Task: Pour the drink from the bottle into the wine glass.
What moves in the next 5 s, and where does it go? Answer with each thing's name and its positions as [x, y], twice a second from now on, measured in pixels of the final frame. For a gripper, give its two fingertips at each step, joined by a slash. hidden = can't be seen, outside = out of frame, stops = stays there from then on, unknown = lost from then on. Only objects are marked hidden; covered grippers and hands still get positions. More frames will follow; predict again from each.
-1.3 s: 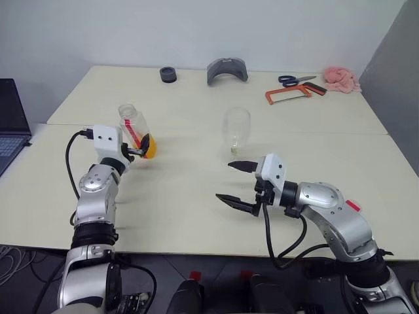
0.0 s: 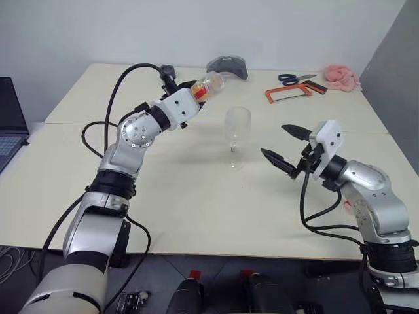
clear juice bottle with red stripe: [202, 89] [205, 86] [209, 82] [213, 76] [215, 71] [212, 70] [210, 68] [209, 66] [208, 64] [208, 67] [193, 78]
left gripper: [208, 99]/[198, 81] [206, 99]/[207, 75] [207, 96]/[213, 72] [209, 90]/[218, 65] [209, 85]/[220, 61] [207, 84]/[218, 61] [204, 83]/[215, 60] [203, 81]/[215, 58] [202, 80]/[214, 58] [204, 82]/[212, 58] [196, 86]/[189, 71]
right gripper: [281, 126]/[261, 148] [286, 127]/[266, 150] [284, 132]/[264, 155] [282, 133]/[261, 156] [278, 132]/[259, 156] [276, 131]/[257, 156] [274, 132]/[255, 157] [272, 134]/[254, 158] [271, 135]/[253, 160] [271, 134]/[252, 158] [261, 136]/[243, 162]

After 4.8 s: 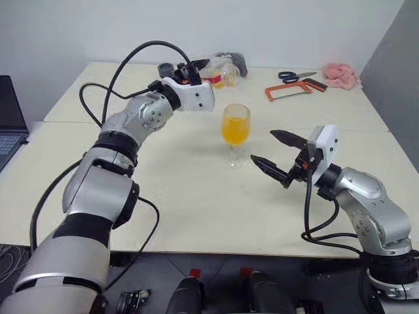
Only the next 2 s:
clear juice bottle with red stripe: [208, 72] [170, 88] [139, 126] [139, 130] [139, 130]
left gripper: [208, 84]/[210, 60] [179, 90]/[157, 88] [147, 125]/[124, 129] [153, 132]/[121, 130] [156, 148]/[126, 143]
right gripper: [270, 132]/[250, 155] [248, 144]/[232, 171] [227, 144]/[209, 169] [227, 143]/[209, 168] [239, 161]/[221, 184]

